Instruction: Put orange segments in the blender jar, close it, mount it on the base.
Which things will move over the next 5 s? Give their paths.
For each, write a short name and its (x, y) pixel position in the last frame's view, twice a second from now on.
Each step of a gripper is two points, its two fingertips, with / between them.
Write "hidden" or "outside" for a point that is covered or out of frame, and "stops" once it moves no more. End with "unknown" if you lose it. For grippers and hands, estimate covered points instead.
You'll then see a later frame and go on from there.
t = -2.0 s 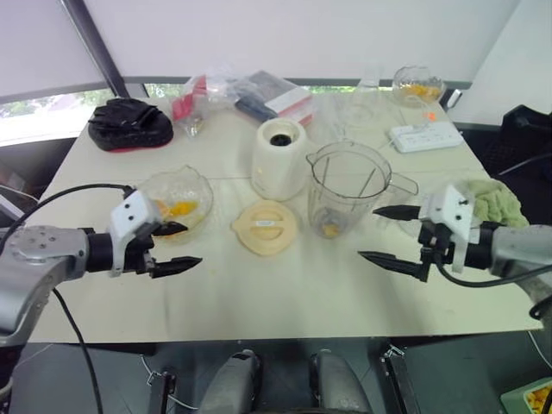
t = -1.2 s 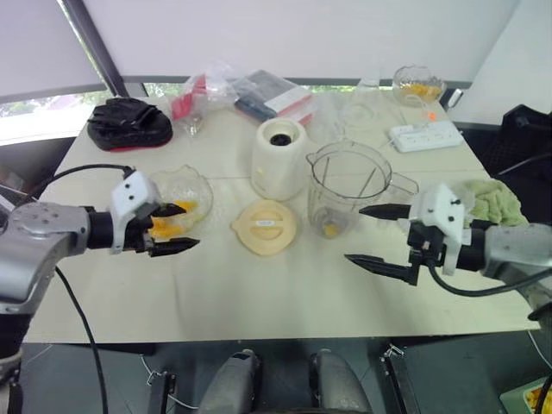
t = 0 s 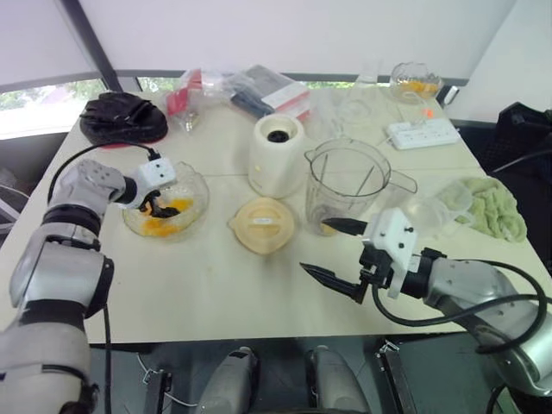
orange segment: (181, 204) (181, 204) (181, 204) (183, 203) (184, 202) (186, 199) (192, 188) (192, 161) (237, 129) (338, 69) (361, 153)
left gripper: (180, 212)/(171, 207) (188, 213)/(176, 198) (185, 205)/(176, 196) (190, 211)/(179, 199) (185, 207)/(182, 200) (188, 203)/(185, 197) (196, 189)/(192, 184) (194, 161)/(192, 158) (240, 124)/(238, 120) (345, 61)/(342, 57) (367, 159)/(357, 143)
right gripper: (299, 263)/(321, 222) (301, 273)/(315, 228) (307, 273)/(318, 229) (308, 276)/(320, 231) (310, 276)/(324, 232) (311, 272)/(323, 228) (308, 270)/(320, 227) (306, 270)/(317, 227) (309, 273)/(325, 233) (315, 274)/(337, 239) (333, 287)/(364, 256)

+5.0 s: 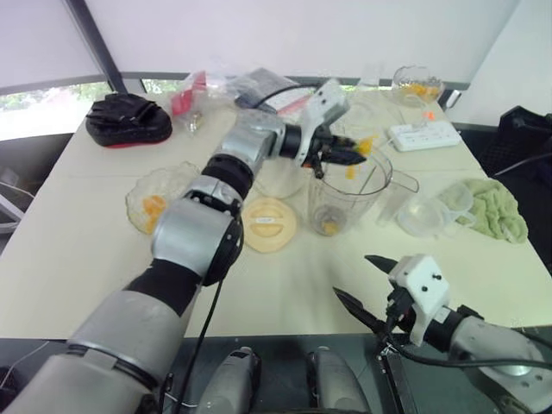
orange segment: (361, 153) (324, 205) (326, 206) (327, 207) (322, 206) (319, 206) stops
left gripper: (367, 159)/(357, 143) (363, 180)/(351, 150) (330, 212)/(318, 179) (297, 243)/(286, 207) (289, 251)/(276, 215) (285, 252)/(272, 217) (283, 251)/(269, 217) (279, 253)/(265, 219) stops
right gripper: (333, 287)/(364, 256) (342, 289)/(374, 259) (387, 260)/(421, 249) (433, 232)/(468, 239) (458, 229)/(489, 234) (462, 225)/(490, 229) (453, 226)/(483, 229) (448, 216)/(479, 219) (454, 210)/(480, 211) (456, 210)/(478, 211) (462, 210)/(472, 210)

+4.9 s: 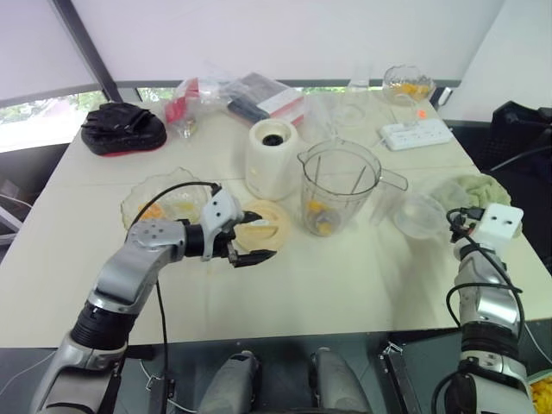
clear plastic measuring cup: (432, 205) (438, 200) (444, 184) (444, 112) (416, 99) (394, 101) (390, 104) (415, 127) (450, 173) (447, 195) (443, 200)
left gripper: (277, 252)/(263, 217) (276, 251)/(262, 217) (275, 251)/(261, 216) (276, 253)/(263, 218) (276, 253)/(263, 218) (275, 251)/(262, 216) (276, 250)/(262, 214) (276, 249)/(263, 214) (275, 250)/(262, 215) (272, 257)/(259, 221) (268, 261)/(254, 225)
right gripper: (461, 211)/(472, 210) (466, 207)/(475, 206) (472, 191)/(480, 190) (485, 112)/(493, 109) (455, 69)/(464, 67) (428, 57)/(437, 54) (425, 69)/(433, 65) (453, 112)/(461, 109) (486, 176)/(493, 174) (481, 202)/(489, 201) (475, 207)/(486, 206)

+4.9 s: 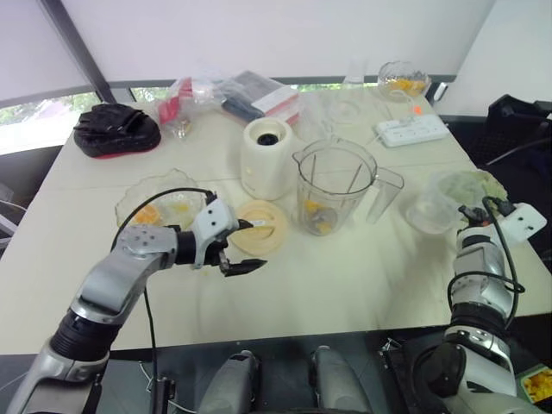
left gripper: (267, 261)/(254, 225) (268, 260)/(254, 223) (272, 262)/(258, 226) (277, 259)/(264, 225) (276, 250)/(266, 215) (259, 237)/(258, 203) (250, 241)/(254, 209) (255, 235)/(257, 205) (259, 229)/(259, 205) (262, 229)/(262, 207) (262, 232)/(262, 214)
right gripper: (477, 208)/(485, 207) (469, 204)/(490, 204) (470, 213)/(494, 213) (467, 230)/(492, 229) (440, 240)/(462, 236) (366, 241)/(380, 227) (329, 238)/(342, 221) (321, 244)/(334, 226) (321, 245)/(335, 227) (322, 244)/(336, 227) (325, 248)/(340, 230)

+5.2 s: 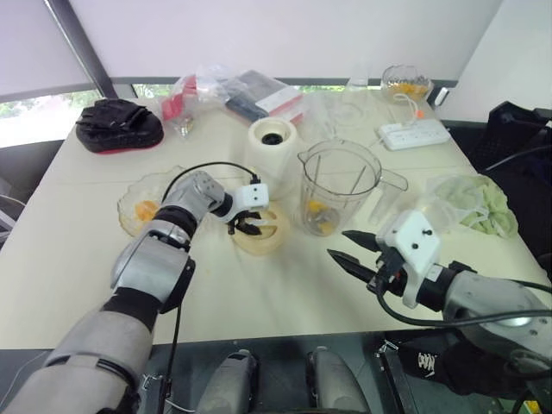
orange segment: (316, 206) (316, 206) (316, 206) (316, 206) (316, 207) (314, 210) (300, 212) (299, 219) (300, 221) stops
clear plastic measuring cup: (447, 202) (447, 202) (443, 202) (443, 202) (443, 202) (441, 201) (431, 198) (432, 198) (435, 199) stops
beige blender lid: (260, 227) (260, 229) (268, 202) (259, 180) (251, 160) (261, 135) (318, 140) (319, 168) (316, 177) (316, 185) (314, 189)
clear blender jar: (337, 186) (337, 186) (337, 186) (336, 186) (336, 187) (333, 189) (318, 191) (316, 197) (316, 200) (317, 203) (315, 205)
left gripper: (261, 234)/(261, 217) (263, 232)/(261, 222) (270, 204)/(269, 193) (260, 183)/(258, 171) (252, 163)/(250, 150) (261, 137)/(258, 122) (318, 143)/(317, 127) (320, 171)/(321, 157) (316, 181)/(318, 167) (316, 188)/(319, 174) (314, 192)/(318, 178)
right gripper: (327, 249)/(342, 232) (335, 255)/(349, 241) (362, 227)/(404, 211) (364, 210)/(399, 205) (367, 196)/(393, 197) (373, 189)/(384, 189) (358, 188)/(368, 189) (355, 194)/(366, 195) (355, 198)/(367, 198) (355, 202)/(367, 202) (354, 204)/(365, 204)

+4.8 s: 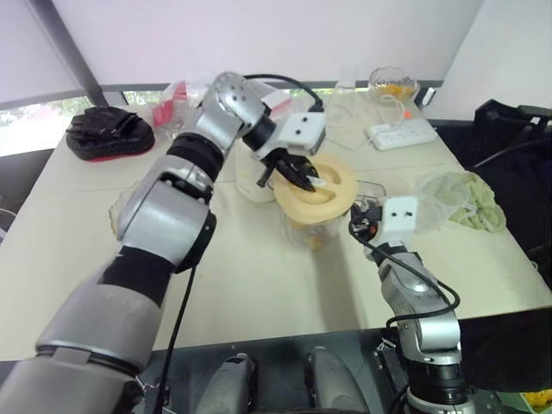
orange segment: (300, 223) (301, 224) (302, 225) (301, 226) (299, 226) (299, 224) (311, 182) (291, 108) (253, 105) (242, 119) (242, 123)
beige blender lid: (315, 188) (314, 190) (317, 186) (315, 186) (313, 185) (315, 177) (341, 113) hidden (246, 31) (246, 34) (247, 42)
clear blender jar: (316, 204) (315, 206) (317, 206) (315, 206) (313, 206) (314, 202) (334, 151) (315, 67) (267, 68) (251, 87) (250, 92)
left gripper: (315, 191)/(318, 177) (314, 193)/(317, 179) (318, 189)/(318, 174) (318, 191)/(317, 174) (322, 182)/(318, 163) (304, 145)/(294, 128) (261, 162)/(246, 147) (255, 220)/(238, 204) (248, 228)/(228, 214) (241, 230)/(220, 217) (239, 232)/(218, 218)
right gripper: (354, 204)/(366, 204) (354, 204)/(365, 204) (354, 204)/(366, 204) (353, 204)/(365, 204) (351, 203)/(363, 203) (354, 196)/(365, 196) (383, 141)/(394, 141) (368, 53)/(379, 52) (314, 51)/(325, 50) (293, 70)/(303, 70) (291, 78)/(301, 78)

